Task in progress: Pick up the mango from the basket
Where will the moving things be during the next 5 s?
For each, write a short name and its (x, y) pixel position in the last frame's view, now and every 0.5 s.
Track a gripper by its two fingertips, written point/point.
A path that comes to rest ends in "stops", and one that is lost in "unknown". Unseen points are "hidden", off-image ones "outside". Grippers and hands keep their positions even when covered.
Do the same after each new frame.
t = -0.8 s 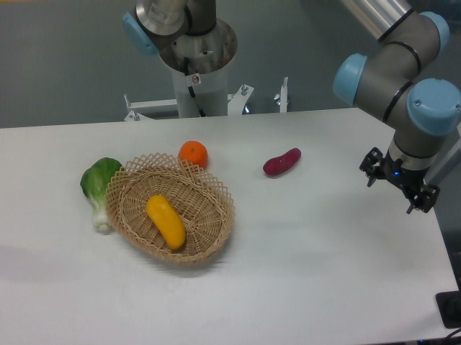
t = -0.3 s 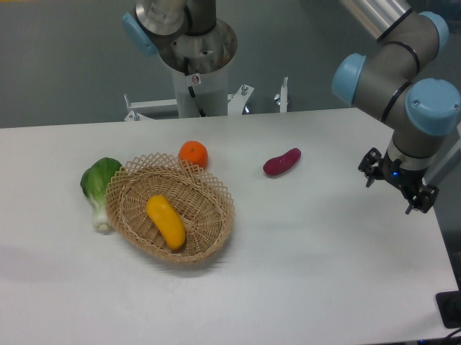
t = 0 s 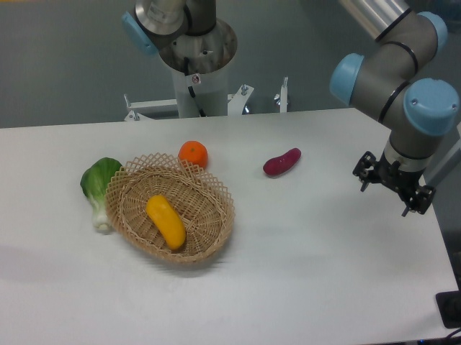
yellow mango: (166, 221) (166, 221) (166, 221) (166, 221) (166, 221) (166, 221) (165, 220) (162, 218) (160, 215) (201, 211) (255, 207)
gripper: (405, 212)/(366, 190) (361, 223)/(320, 205) (300, 234)/(258, 223) (242, 235)/(201, 224) (196, 232)/(156, 224) (191, 232)/(152, 226) (187, 232)/(149, 229) (186, 232)/(154, 230) (177, 231)/(162, 230) (188, 224)/(172, 222) (248, 226)/(233, 224)

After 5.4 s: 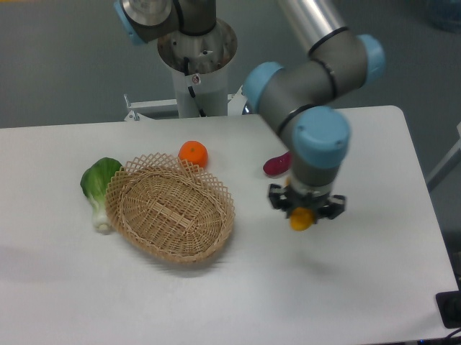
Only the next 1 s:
yellow mango: (297, 203) (331, 204) (364, 204)
gripper: (312, 219)/(296, 216) (365, 215)/(350, 210) (382, 223)/(367, 217)

